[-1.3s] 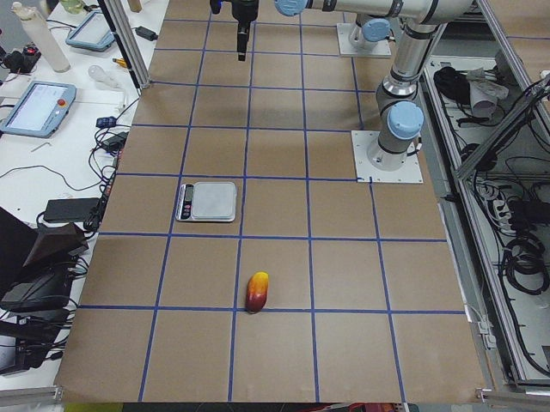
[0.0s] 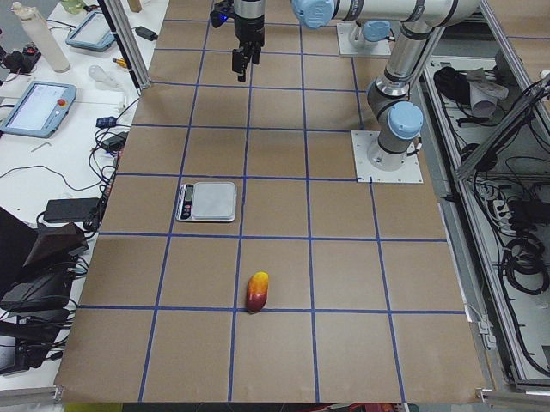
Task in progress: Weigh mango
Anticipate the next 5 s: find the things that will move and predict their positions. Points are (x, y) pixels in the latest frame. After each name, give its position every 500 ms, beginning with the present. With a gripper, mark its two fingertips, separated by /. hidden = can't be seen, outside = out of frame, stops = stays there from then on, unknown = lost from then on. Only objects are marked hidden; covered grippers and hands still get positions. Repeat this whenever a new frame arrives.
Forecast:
red and yellow mango: (257, 292) (257, 292) (257, 292) (257, 292) (257, 292) (257, 292) (257, 292) (257, 292) (257, 292) (257, 292) (248, 280)
black two-finger gripper: (242, 82)/(256, 64) (244, 136)/(265, 122) (246, 191)/(274, 181) (249, 246)/(283, 239) (247, 278)/(282, 277) (245, 291)/(279, 293) (243, 294)/(276, 297) (242, 295)/(273, 299) (243, 295)/(272, 298) (244, 295)/(270, 297) (237, 282)/(261, 285)

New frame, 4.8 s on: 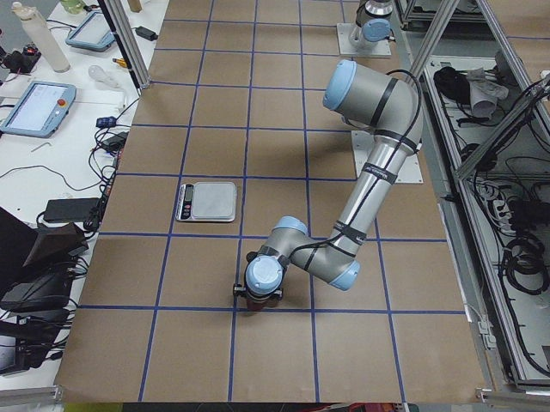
red and yellow mango: (257, 292) (236, 261) (218, 231) (210, 202) (209, 197) stops
black two-finger gripper: (245, 294)/(269, 297) (224, 265)/(248, 267) (207, 235)/(231, 237) (199, 206)/(222, 207) (198, 201)/(221, 201) (196, 199)/(222, 200) (199, 190)/(228, 191) (206, 176)/(238, 176) (223, 154)/(256, 151) (250, 123)/(280, 113) (253, 98)/(274, 86)

